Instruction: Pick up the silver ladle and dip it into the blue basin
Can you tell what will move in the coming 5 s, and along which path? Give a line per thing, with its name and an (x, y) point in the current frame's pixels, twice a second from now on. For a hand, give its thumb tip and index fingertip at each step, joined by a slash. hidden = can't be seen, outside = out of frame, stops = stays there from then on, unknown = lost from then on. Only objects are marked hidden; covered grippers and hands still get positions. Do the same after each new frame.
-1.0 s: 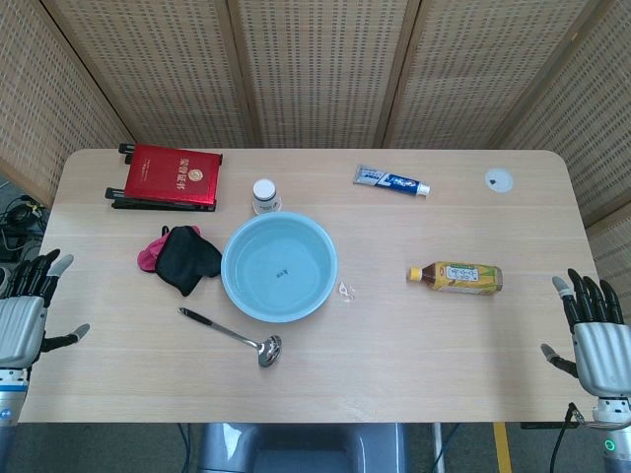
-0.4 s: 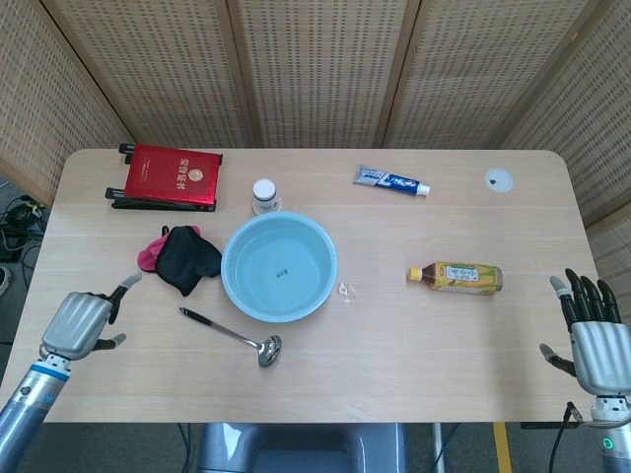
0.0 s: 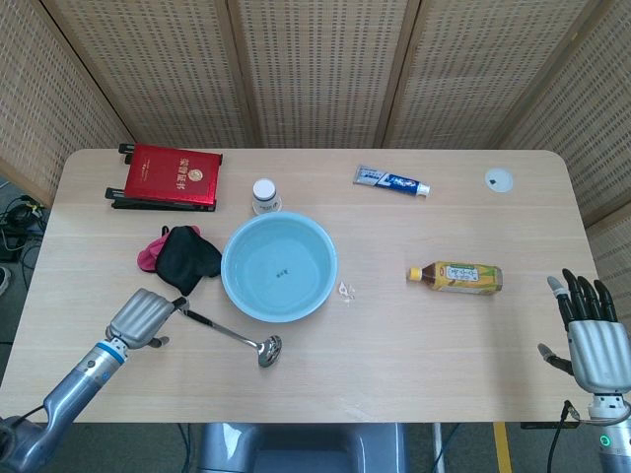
silver ladle with black handle: (237, 337) (237, 337) (237, 337) (237, 337) (237, 337) (230, 339) (226, 338) (234, 325) (244, 283) (253, 254) (259, 246)
left robot hand: (168, 339)/(186, 305) (194, 330)/(206, 313) (202, 332)/(215, 315) (207, 330)/(218, 319) (208, 329)/(218, 319) (208, 327)/(217, 318) (205, 328)/(213, 317) (210, 315)/(221, 302) (216, 275)/(226, 260) (231, 249)/(239, 237) (243, 244)/(249, 233)
right robot hand: (539, 345)/(549, 278) (541, 345)/(551, 277) (542, 344)/(553, 276) (544, 343)/(556, 276) (545, 343)/(557, 275) (545, 343)/(558, 275) (545, 343)/(558, 275) (549, 342)/(563, 273) (556, 337)/(575, 268) (562, 334)/(582, 264) (565, 332)/(588, 263)

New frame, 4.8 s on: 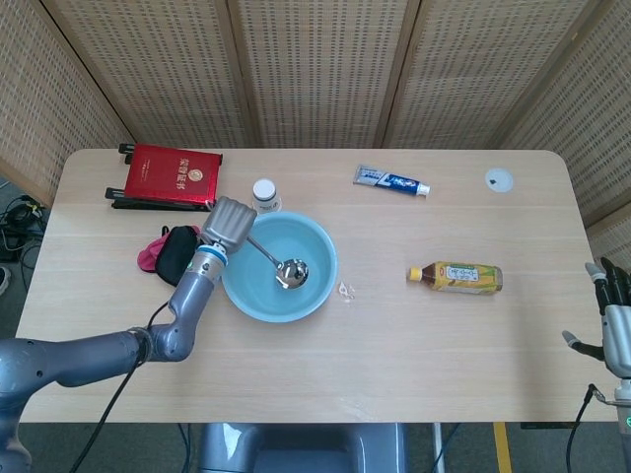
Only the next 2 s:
left robot hand: (240, 243)/(246, 232) (247, 245)/(253, 235) (252, 243)/(259, 234) (251, 237)/(258, 228) (247, 232)/(254, 221)

